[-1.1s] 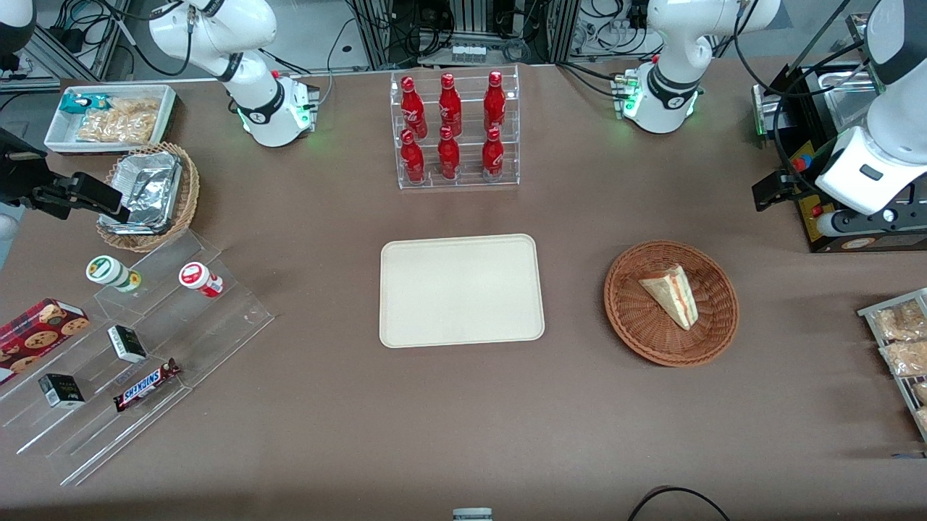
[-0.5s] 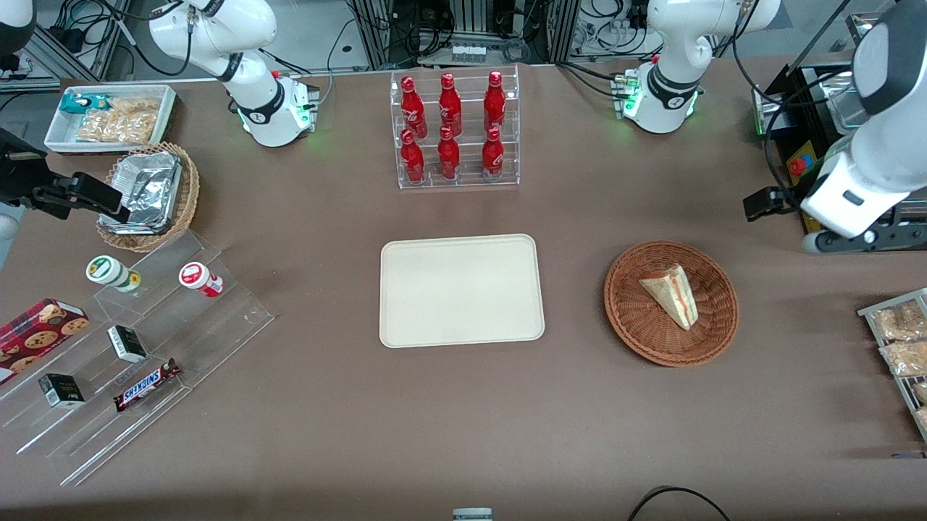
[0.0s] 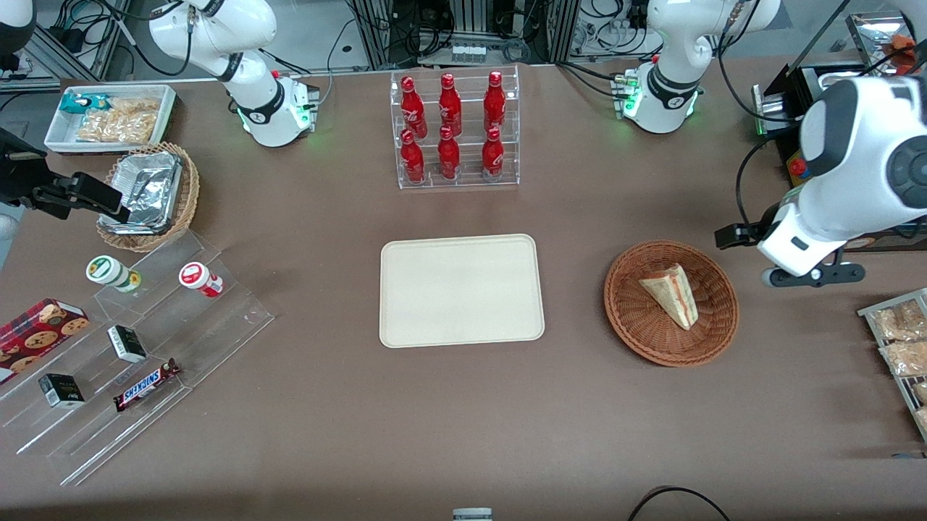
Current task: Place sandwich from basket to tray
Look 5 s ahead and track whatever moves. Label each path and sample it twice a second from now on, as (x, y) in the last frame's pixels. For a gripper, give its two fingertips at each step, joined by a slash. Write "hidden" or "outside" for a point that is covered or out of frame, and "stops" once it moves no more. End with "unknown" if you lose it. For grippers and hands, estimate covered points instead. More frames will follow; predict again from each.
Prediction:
triangular sandwich: (672, 295) (672, 295) (672, 295) (672, 295) (672, 295) (672, 295) (672, 295) (672, 295) (659, 290) (609, 288) (545, 294)
gripper: (724, 244)/(775, 239) (702, 263)/(747, 258) (689, 275)/(730, 264) (677, 285)/(709, 262) (675, 293)/(699, 265) (664, 292)/(688, 264) (659, 293)/(680, 267) (669, 289)/(675, 281) (659, 276)/(665, 272) (599, 267)/(605, 265) (539, 276)/(546, 274)

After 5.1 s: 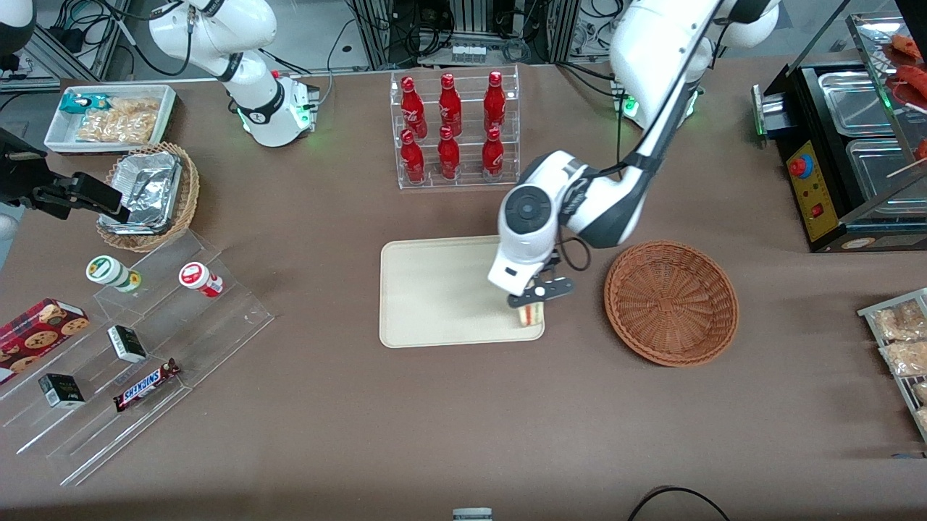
triangular sandwich: (527, 295) (486, 294) (479, 293) (473, 293) stops
gripper: (523, 278)/(530, 276) (480, 276)/(486, 274) (463, 273)/(469, 272) (456, 277)/(474, 272) (438, 281)/(477, 270) (467, 275)/(508, 259) (535, 285)/(577, 265) (606, 279)/(652, 261) (667, 252)/(717, 240) (719, 204)/(775, 201) (761, 187)/(820, 184)

